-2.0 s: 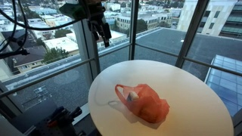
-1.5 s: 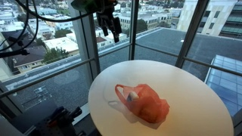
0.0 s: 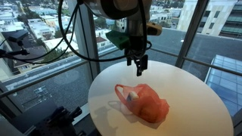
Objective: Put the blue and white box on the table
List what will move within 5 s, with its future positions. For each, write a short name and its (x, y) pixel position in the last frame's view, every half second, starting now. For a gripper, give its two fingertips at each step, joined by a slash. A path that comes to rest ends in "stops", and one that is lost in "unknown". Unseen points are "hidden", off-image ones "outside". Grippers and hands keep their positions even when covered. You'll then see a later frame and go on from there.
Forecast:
blue and white box: (132, 98) (132, 98) (132, 98) (132, 98) (132, 98) (132, 98) (132, 97) (132, 97) (132, 97) (133, 96) (134, 93)
gripper: (138, 76)/(129, 66) (139, 85)/(130, 75) (140, 93)/(132, 83) (142, 100)/(133, 89) (142, 104)/(133, 93) (141, 104)/(132, 93) (139, 101)/(131, 91) (139, 99)/(130, 89) (138, 99)/(129, 90) (136, 99)/(130, 93) (138, 93)/(132, 86)

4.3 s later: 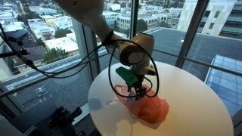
blue and white box: (132, 97) (133, 94) (133, 90) (130, 83) (126, 76) (124, 75) (123, 81) (123, 83) stops
gripper: (136, 100)/(129, 92) (137, 97)/(131, 90) (139, 87)/(132, 82) (135, 79)/(129, 74) (131, 72)/(125, 68) (126, 74)/(121, 70) (126, 79)/(120, 75) (126, 80)/(120, 76) (125, 82)/(118, 77) (123, 83)/(116, 77) (122, 78)/(114, 72)

